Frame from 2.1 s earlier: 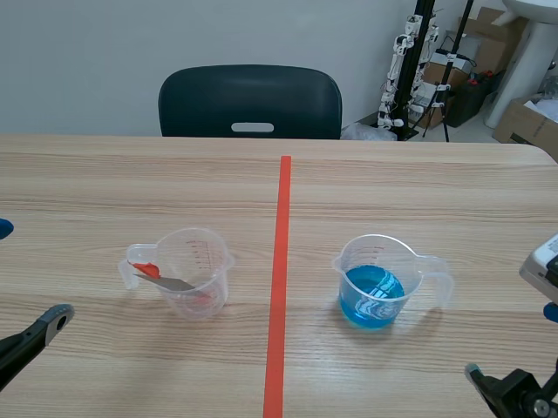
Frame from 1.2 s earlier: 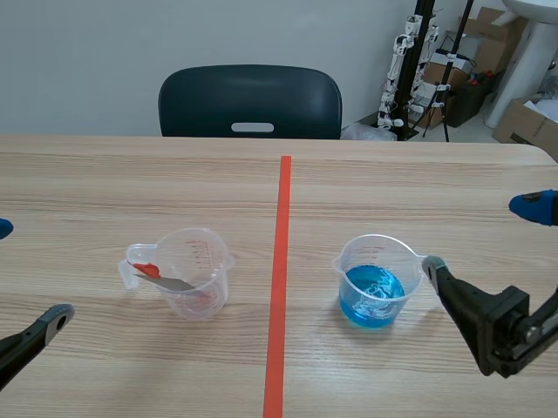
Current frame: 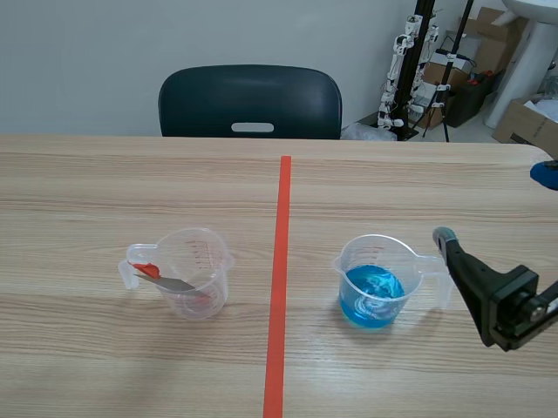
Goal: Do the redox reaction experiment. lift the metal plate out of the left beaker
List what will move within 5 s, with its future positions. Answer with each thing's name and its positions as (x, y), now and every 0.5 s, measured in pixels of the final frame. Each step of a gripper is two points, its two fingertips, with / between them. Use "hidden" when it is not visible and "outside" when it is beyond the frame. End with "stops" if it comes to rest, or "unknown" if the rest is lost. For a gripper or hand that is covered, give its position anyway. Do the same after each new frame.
robot's right gripper: (453, 239)/(547, 182) (453, 222)/(538, 137) (457, 206)/(517, 96) (461, 190)/(501, 76) (478, 181)/(529, 74) (462, 197)/(525, 111) (348, 238)/(383, 142) (265, 285)/(286, 186) (196, 309)/(218, 210) (184, 310)/(204, 216) (175, 293)/(190, 228)

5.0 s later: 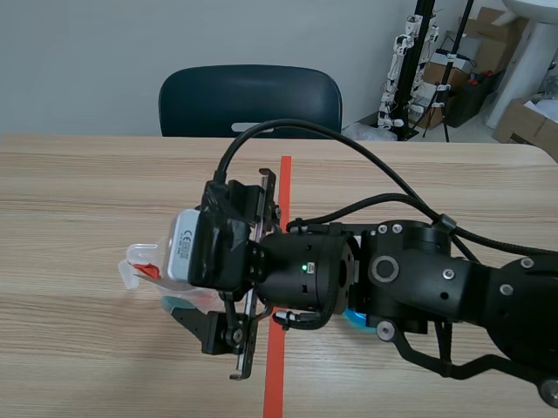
metal plate with red ribbon: (167, 282) (167, 281) (167, 279) (167, 275) (166, 270) (163, 257) (160, 243) (161, 218) (156, 183) (157, 142) (160, 125)
robot's right gripper: (175, 293)/(190, 228) (178, 286)/(190, 235) (180, 265)/(182, 254) (181, 261)/(181, 259) (178, 259)/(178, 258) (179, 234)/(180, 233) (164, 211)/(165, 210) (179, 196)/(180, 196) (168, 143)/(169, 142) (165, 80)/(166, 79) (181, 50)/(182, 50)

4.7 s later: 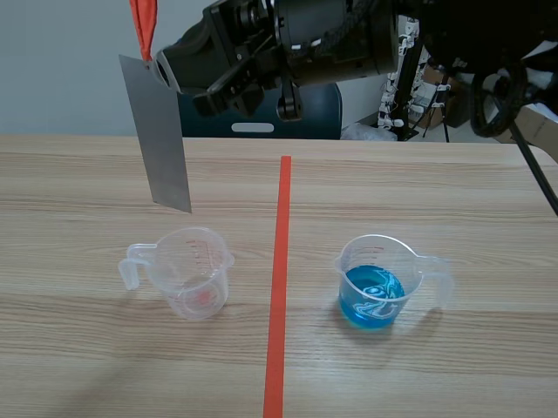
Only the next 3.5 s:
robot's right gripper: (172, 70)/(173, 70) (178, 48)/(179, 47) stops

